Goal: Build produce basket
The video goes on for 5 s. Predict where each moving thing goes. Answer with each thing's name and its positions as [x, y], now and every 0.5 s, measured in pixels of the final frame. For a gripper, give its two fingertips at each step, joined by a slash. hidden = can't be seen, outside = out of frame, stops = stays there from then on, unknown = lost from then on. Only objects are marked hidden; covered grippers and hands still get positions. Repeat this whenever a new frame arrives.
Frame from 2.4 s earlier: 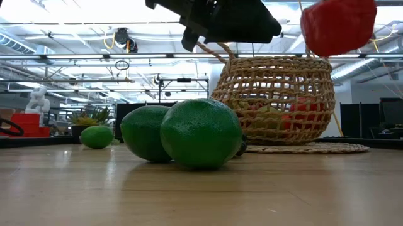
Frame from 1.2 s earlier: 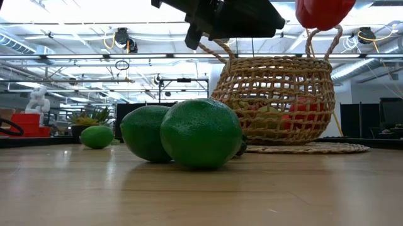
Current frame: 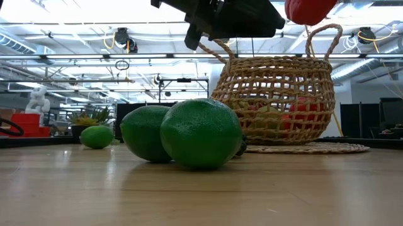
red bell pepper: [311, 2] [308, 1] [308, 1] [310, 3] [315, 1] [312, 0] [312, 0] hidden [273, 14] [268, 54] [273, 78]
robot's right gripper: outside outside outside outside outside outside outside outside outside [261, 38]/[262, 38] [265, 59]/[265, 59]

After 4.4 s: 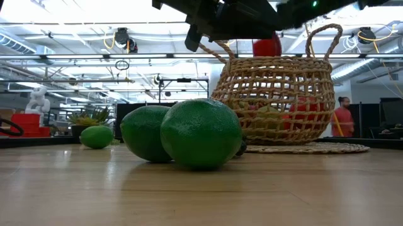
red bell pepper: [267, 49] [272, 74] [275, 80] [281, 107] [283, 114] stops
robot's left gripper: [274, 32]/[282, 25] [273, 34]/[282, 27] [272, 36]/[280, 30] [272, 36]/[280, 30] [272, 37]/[280, 30] [277, 25]/[286, 16] outside outside outside outside [394, 81]/outside
robot's right gripper: [262, 28]/[262, 28] [264, 56]/[265, 56] [266, 64]/[267, 63] [266, 64]/[270, 61] [273, 31]/[275, 31] outside outside outside outside outside outside

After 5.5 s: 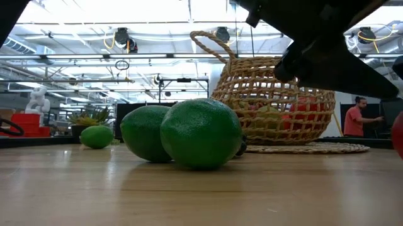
red tomato: [402, 135] [402, 136] [402, 136] [402, 136] [402, 46] hidden hidden hidden hidden hidden hidden
robot's left gripper: [394, 87]/outside outside outside outside outside outside outside outside outside outside outside

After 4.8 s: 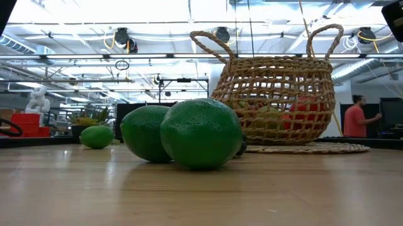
red tomato: hidden hidden hidden hidden hidden hidden [306, 0] [293, 34] [277, 76] [267, 102] [268, 104]
robot's left gripper: outside outside outside outside outside outside outside [274, 26]/[294, 9] [257, 52]/[272, 47] [254, 51]/[272, 43] outside

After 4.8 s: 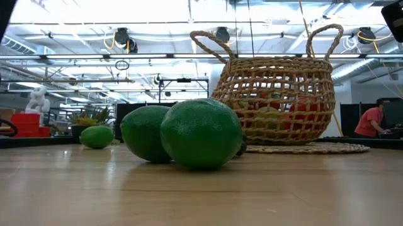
dark green avocado: [153, 134] [153, 134] [153, 134] [153, 134] [153, 134] [155, 134] [159, 134] [159, 134] [159, 134] [180, 63] [199, 5]
robot's left gripper: [238, 5]/outside outside [151, 43]/[154, 34] [140, 78]/[132, 65] [141, 104]/[135, 99] [153, 129]/[155, 137] [156, 130]/[160, 138] [157, 129]/[159, 138] [157, 131]/[157, 138] [176, 67]/[176, 60] [199, 4]/outside

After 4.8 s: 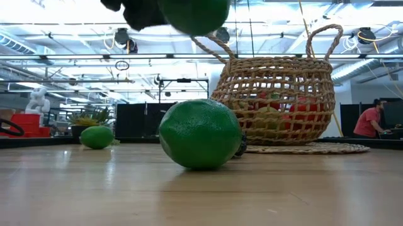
dark green avocado: [193, 6] [206, 2] [214, 0] [214, 0] [214, 0] [213, 0] hidden hidden hidden [261, 0] hidden
robot's left gripper: [190, 22]/outside outside outside [212, 2]/outside [211, 1]/outside [210, 4]/outside [211, 6]/outside [188, 6]/outside [172, 27]/outside stops

